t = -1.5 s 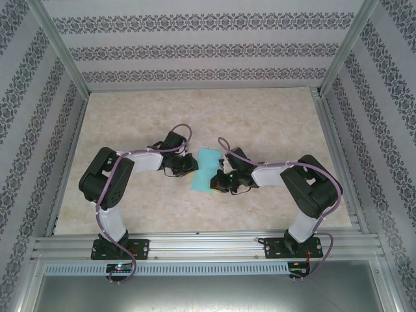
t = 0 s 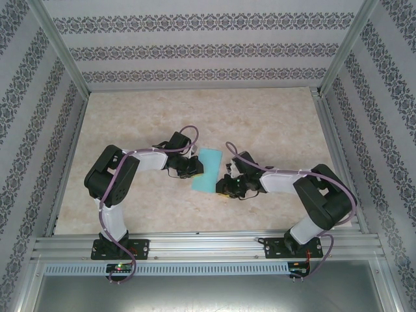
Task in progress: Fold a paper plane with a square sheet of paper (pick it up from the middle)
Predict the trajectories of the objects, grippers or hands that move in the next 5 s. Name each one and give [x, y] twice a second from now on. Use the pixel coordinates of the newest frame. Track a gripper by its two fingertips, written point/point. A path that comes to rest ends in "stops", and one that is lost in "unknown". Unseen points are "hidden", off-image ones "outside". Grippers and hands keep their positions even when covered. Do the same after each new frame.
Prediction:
light blue sheet of paper: [207, 170] [207, 170] [207, 170] [206, 169] [205, 169] [204, 168] [203, 168] [203, 167] [218, 156] [237, 148] [210, 175]
robot's left gripper: [201, 174]/[203, 173] [201, 174]/[203, 173] [201, 173]/[204, 172] [201, 173]/[204, 172] [199, 172]/[202, 171] [199, 172]/[201, 171] [198, 171]/[201, 171] [198, 168]/[201, 167] [176, 158]/[183, 156] [139, 162]/[150, 156] [127, 164]/[140, 158]
robot's right gripper: [216, 192]/[219, 193] [214, 179]/[220, 182] [214, 178]/[218, 181] [212, 175]/[216, 178] [213, 173]/[218, 177] [212, 173]/[215, 176] [209, 169]/[212, 172] [207, 171]/[208, 172] [224, 155]/[225, 155] [245, 160]/[246, 160] [195, 178]/[205, 175]

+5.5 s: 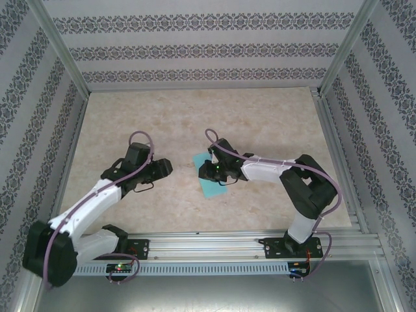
robot's left gripper: [158, 171]/[170, 167] [185, 166]/[192, 163] [198, 160]/[203, 157] [198, 163]/[202, 161] stops
robot's right gripper: [200, 175]/[203, 176] [200, 180]/[202, 181] [212, 173]/[217, 176] [219, 177]/[226, 181] [215, 177]/[222, 181] [215, 177]/[222, 182] [213, 177]/[221, 181] [211, 171]/[218, 176] [211, 168]/[217, 172] stops

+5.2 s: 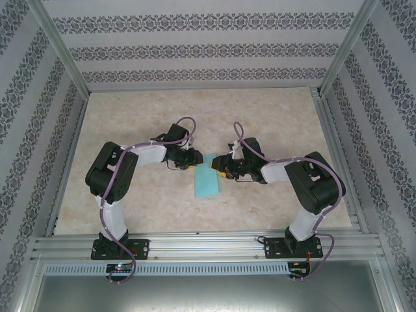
robot's left gripper: [196, 165]/[202, 163] [196, 160]/[203, 158] [195, 171]/[203, 171] [204, 188]/[213, 197] [207, 187]/[215, 199] [210, 190]/[212, 193] [212, 189]/[212, 189] [206, 182]/[207, 182] [206, 184]/[206, 184] [202, 183]/[203, 183] [199, 181]/[201, 181]
robot's right gripper: [210, 166]/[214, 170] [211, 171]/[212, 172] [208, 170]/[210, 172] [211, 170]/[212, 172] [211, 171]/[212, 172] [212, 170]/[213, 172] [214, 166]/[218, 171] [220, 162]/[224, 165] [209, 162]/[211, 164] [210, 167]/[212, 168] [210, 167]/[212, 168]

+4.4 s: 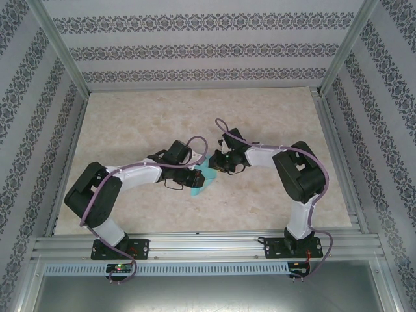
robot's left gripper: [203, 183]/[204, 184] [200, 182]/[201, 183] [199, 179]/[200, 179] [197, 177]/[199, 177] [196, 176]/[198, 177] [196, 177]/[198, 177] [196, 175]/[198, 176] [195, 174]/[197, 175] [191, 166]/[195, 167] [196, 165]/[197, 165] [195, 167]/[196, 167]
robot's right gripper: [210, 167]/[212, 168] [210, 167]/[212, 168] [208, 166]/[211, 166] [208, 166]/[210, 166] [208, 166]/[210, 166] [208, 166]/[210, 166] [208, 166]/[210, 166] [208, 166]/[210, 166] [212, 168]/[218, 170] [211, 179]/[217, 181] [209, 178]/[216, 181]

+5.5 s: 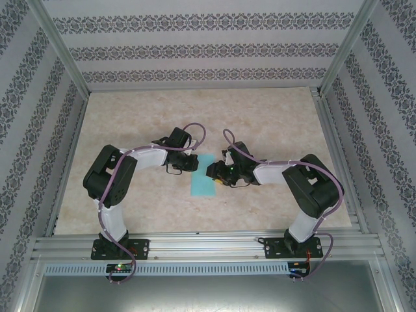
robot's left gripper: [195, 167]/[196, 167] [195, 167]/[196, 167] [195, 167]/[196, 167] [195, 167]/[196, 167] [195, 167]/[196, 167] [192, 169]/[196, 170] [192, 168]/[200, 171] [204, 189]/[213, 199] [205, 189]/[211, 196] [208, 189]/[208, 189] [202, 185]/[203, 185]
robot's right gripper: [206, 175]/[213, 179] [210, 174]/[217, 177] [211, 191]/[218, 196] [208, 188]/[214, 193] [203, 175]/[209, 180] [206, 172]/[210, 175] [207, 174]/[209, 175] [207, 175]/[208, 176] [207, 175]/[209, 176] [208, 173]/[210, 175] [213, 162]/[217, 164]

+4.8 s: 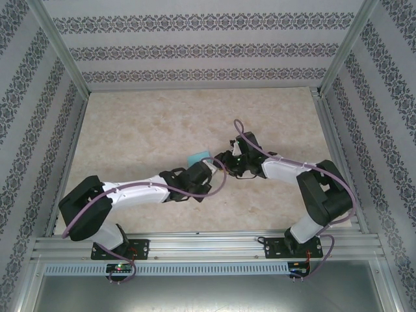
robot's left gripper: [204, 185]/[204, 186] [202, 187]/[202, 188] [200, 187]/[201, 187] [196, 183]/[197, 183] [195, 180]/[195, 180] [194, 181]/[194, 181] stops
robot's right gripper: [213, 165]/[219, 169] [206, 161]/[208, 163] [204, 164]/[206, 165] stops

